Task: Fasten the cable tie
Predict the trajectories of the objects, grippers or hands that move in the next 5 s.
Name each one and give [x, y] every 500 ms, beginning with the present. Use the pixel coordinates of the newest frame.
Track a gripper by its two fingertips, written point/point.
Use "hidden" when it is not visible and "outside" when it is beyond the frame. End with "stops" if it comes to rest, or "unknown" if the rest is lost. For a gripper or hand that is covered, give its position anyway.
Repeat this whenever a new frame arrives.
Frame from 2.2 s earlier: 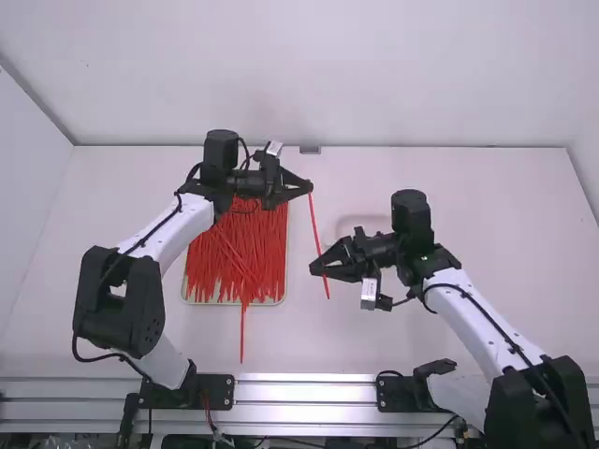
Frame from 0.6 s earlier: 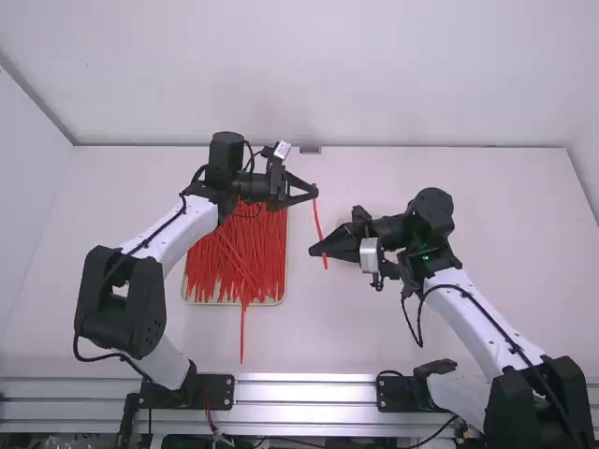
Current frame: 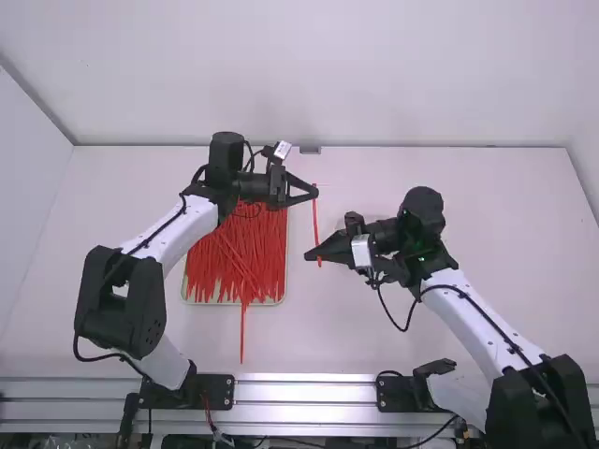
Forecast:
red cable tie: [316, 227] [316, 210] [314, 195] [308, 190] [304, 191] [300, 191] [296, 194] [293, 195] stops
robot's left gripper: [318, 193]/[318, 193] [322, 184]/[322, 184] [321, 171]/[321, 171] [311, 168]/[311, 168] [307, 166]/[307, 166] [299, 164]/[299, 164] [296, 175]/[296, 175] stops
robot's right gripper: [306, 256]/[306, 256] [298, 235]/[298, 235] [299, 215]/[299, 215] [290, 224]/[290, 224] [285, 222]/[285, 222] [287, 215]/[287, 215] [286, 209]/[286, 209] [277, 212]/[277, 212] stops

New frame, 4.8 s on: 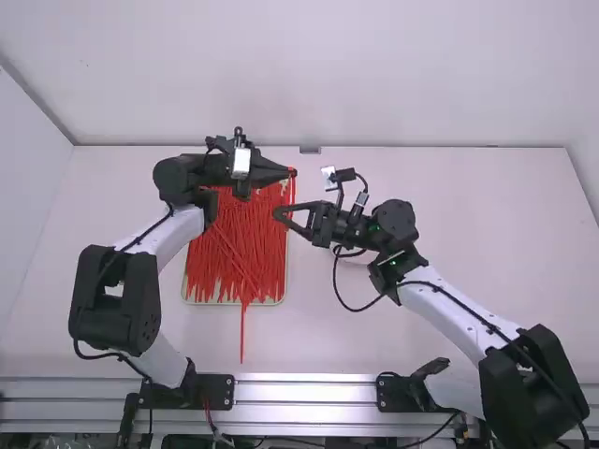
red cable tie: [291, 194] [291, 195] [292, 197] [292, 200] [294, 203] [297, 203] [299, 203] [298, 204] [298, 206] [301, 209] [304, 213]
robot's left gripper: [295, 172]/[295, 172] [296, 172]/[296, 172] [297, 173]/[297, 173] [298, 179]/[298, 179] [298, 188]/[298, 188] [301, 191]/[301, 191] [306, 194]/[306, 194] [308, 195]/[308, 195] [302, 197]/[302, 197] [302, 199]/[302, 199] [310, 204]/[310, 204]
robot's right gripper: [277, 210]/[277, 210] [279, 207]/[279, 207] [277, 209]/[277, 209] [277, 208]/[277, 208] [281, 205]/[281, 205] [285, 204]/[285, 204] [291, 199]/[291, 199] [296, 200]/[296, 200] [303, 199]/[303, 198] [311, 193]/[311, 191] [307, 191]/[308, 190]

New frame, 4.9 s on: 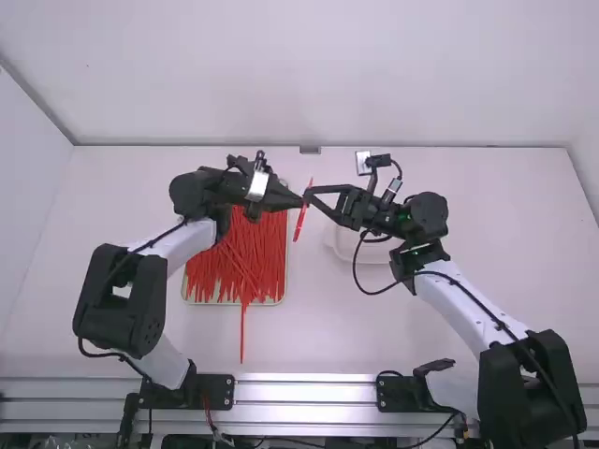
red cable tie: [303, 211] [307, 217] [308, 224] [312, 229] [311, 235] [311, 235] [311, 236] [308, 222] [305, 198] [307, 179] [311, 181]
robot's left gripper: [309, 204]/[309, 204] [313, 209]/[313, 209] [312, 219]/[312, 219] [309, 242]/[309, 242] [307, 256]/[307, 256] [306, 258]/[306, 258] [305, 264]/[305, 264] [305, 262]/[305, 262] [299, 229]/[299, 229] [301, 209]/[301, 209] [304, 211]/[304, 211]
robot's right gripper: [307, 192]/[308, 191] [306, 191]/[306, 191] [306, 196]/[306, 196] [318, 195]/[318, 195] [318, 196]/[318, 196] [318, 196]/[318, 196] [324, 189]/[322, 181] [347, 183]/[346, 173] [344, 191]/[347, 190] [314, 205]/[320, 197] [300, 202]/[306, 194]

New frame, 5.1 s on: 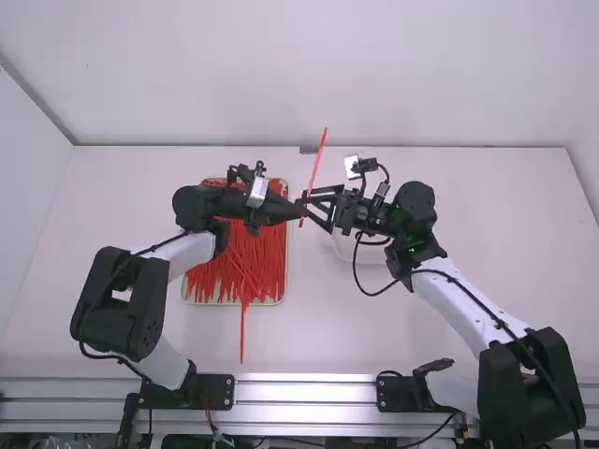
red cable tie: [312, 181] [312, 178] [326, 175] [347, 177] [368, 179] [378, 187] [381, 196] [377, 203] [378, 206] [380, 208] [376, 211]
robot's left gripper: [306, 213]/[306, 213] [308, 214]/[308, 214] [310, 197]/[304, 228] [276, 172]/[275, 191] [269, 189]/[269, 189] [257, 210]/[262, 200] [247, 221]/[263, 211] [242, 225]/[261, 217] [241, 227]/[261, 219] stops
robot's right gripper: [298, 202]/[305, 193] [301, 196]/[301, 196] [314, 196]/[314, 196] [334, 191]/[334, 191] [354, 195]/[354, 195] [366, 202]/[366, 202] [372, 211]/[372, 211] [369, 221]/[369, 221] [373, 222]/[373, 222] [375, 225]/[375, 225] [372, 229]/[372, 229]

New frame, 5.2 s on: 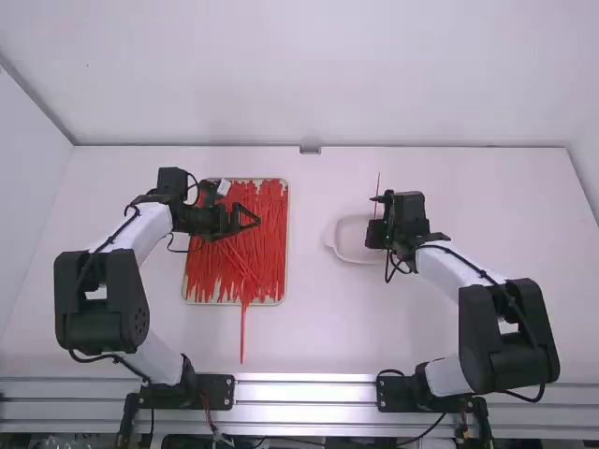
red cable tie: [375, 212] [373, 218] [373, 226] [373, 235] stops
robot's left gripper: [240, 230]/[260, 222] [240, 230]/[260, 222] [240, 230]/[260, 222] [240, 229]/[260, 222] [240, 228]/[260, 222] [242, 221]/[261, 217] [250, 212]/[269, 214] [241, 214]/[258, 219] [221, 239]/[230, 241] [206, 271]/[206, 271] [203, 273]/[203, 273]
robot's right gripper: [371, 228]/[371, 228] [370, 227]/[373, 227] [355, 226]/[388, 227] [359, 219]/[393, 221] [364, 212]/[401, 213] [369, 212]/[408, 212] [399, 203]/[435, 205] [417, 230]/[442, 230] [418, 264]/[427, 265] [426, 262]/[426, 262] [430, 256]/[430, 256]

